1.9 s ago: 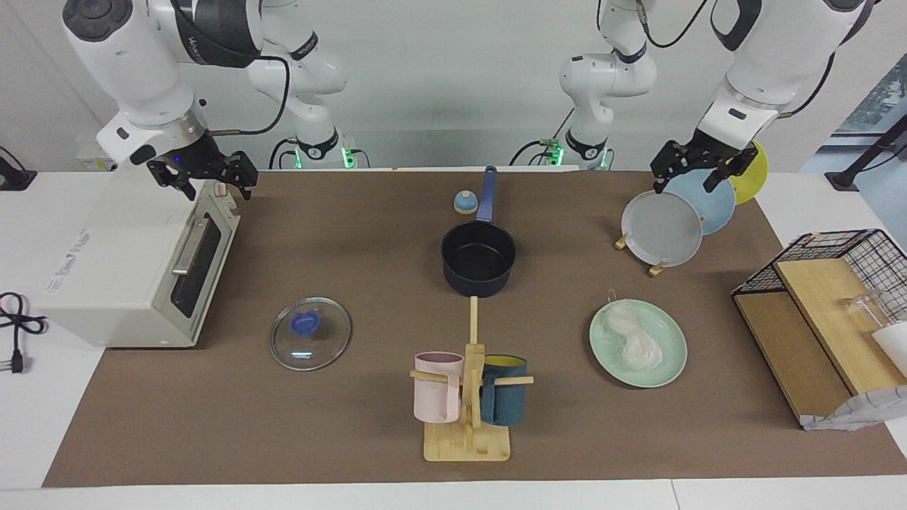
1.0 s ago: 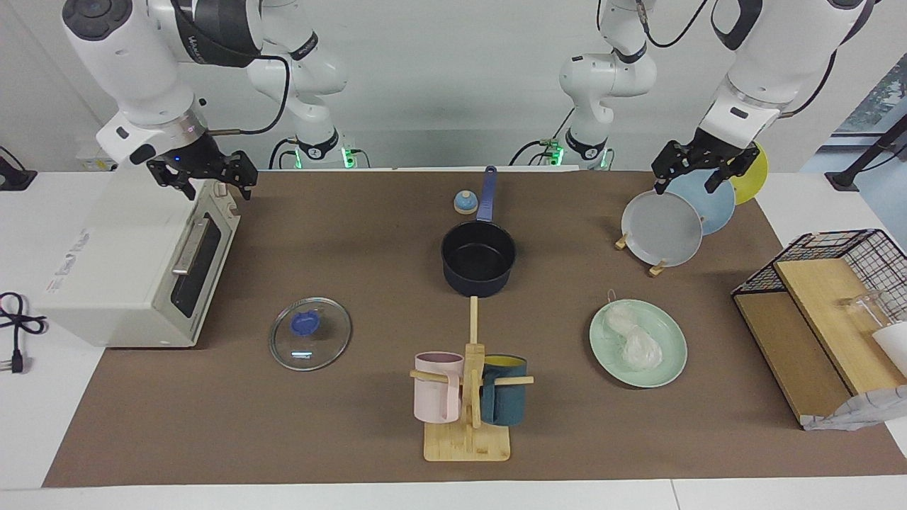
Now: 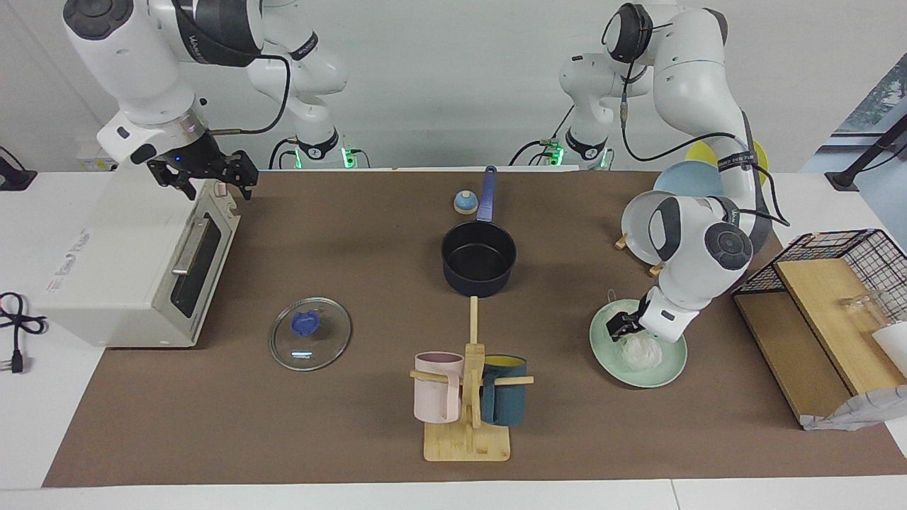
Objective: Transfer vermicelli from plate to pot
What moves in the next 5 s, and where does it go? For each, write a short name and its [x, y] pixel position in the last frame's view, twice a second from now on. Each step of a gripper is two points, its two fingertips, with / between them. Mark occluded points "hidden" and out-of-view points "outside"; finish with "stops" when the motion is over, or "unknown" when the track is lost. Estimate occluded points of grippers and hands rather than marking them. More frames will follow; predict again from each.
white vermicelli bundle: [633, 337] [635, 339] [626, 319] [546, 227] [496, 227] [482, 251] [480, 261] stops
glass lid with blue knob: [310, 333] [310, 333] [310, 333] [310, 333] [310, 333] [310, 333] [310, 333] [308, 333] [316, 327] [339, 309] [404, 270]
robot's left gripper: [617, 339]/[656, 334] [624, 338]/[647, 335] [631, 322]/[642, 320] [551, 202]/[562, 200] [478, 217]/[488, 216] [474, 247]/[484, 245] [472, 260]/[482, 258] [509, 201]/[549, 195] [665, 182]/[710, 181] [671, 203]/[714, 201] [672, 202]/[717, 200]
robot's right gripper: [196, 196]/[247, 196] [210, 210]/[261, 208] [244, 259]/[293, 254] [263, 295]/[309, 289] [278, 324]/[320, 317] [284, 331]/[325, 323] [287, 332]/[323, 324] [295, 332]/[320, 326] [301, 325]/[326, 318] [332, 301]/[358, 293] [405, 261]/[432, 256]

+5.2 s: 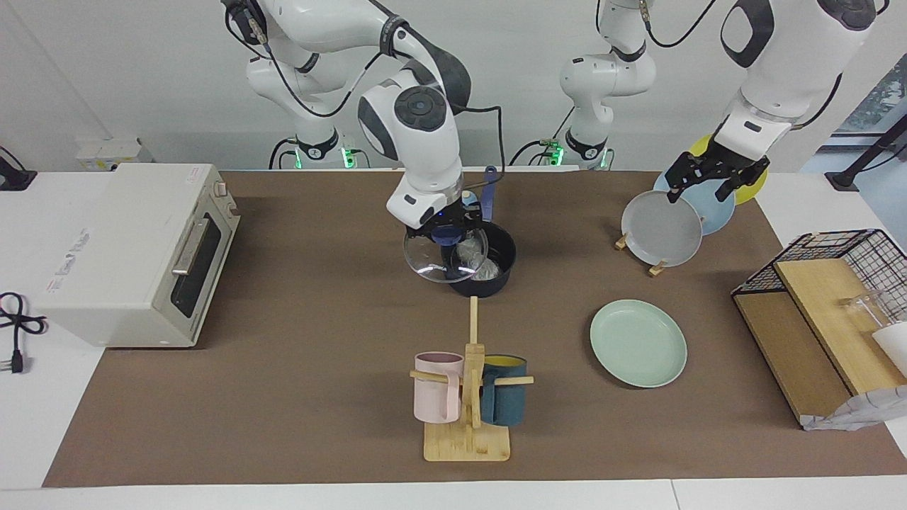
glass lid with blue knob: [446, 248] [461, 240] [482, 230] [483, 241] [482, 243] [483, 248] stops
robot's right gripper: [434, 244]/[461, 241] [468, 224]/[494, 222] [474, 230]/[499, 229] [475, 236]/[499, 235] [474, 238]/[499, 237] [475, 242]/[500, 242] [471, 247]/[496, 246] stops

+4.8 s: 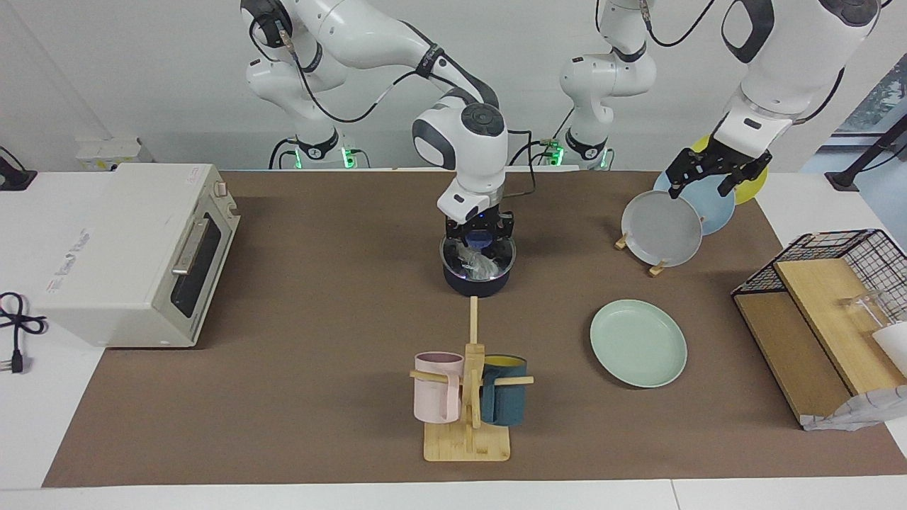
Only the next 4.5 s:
robot's right gripper: [466, 249]/[491, 248] [459, 247]/[496, 247] [458, 247]/[498, 247] [410, 226]/[454, 225] [302, 205]/[353, 204] [231, 207]/[283, 206] [214, 211]/[266, 208] [204, 212]/[256, 209] [201, 213]/[253, 210] [200, 203]/[252, 200]

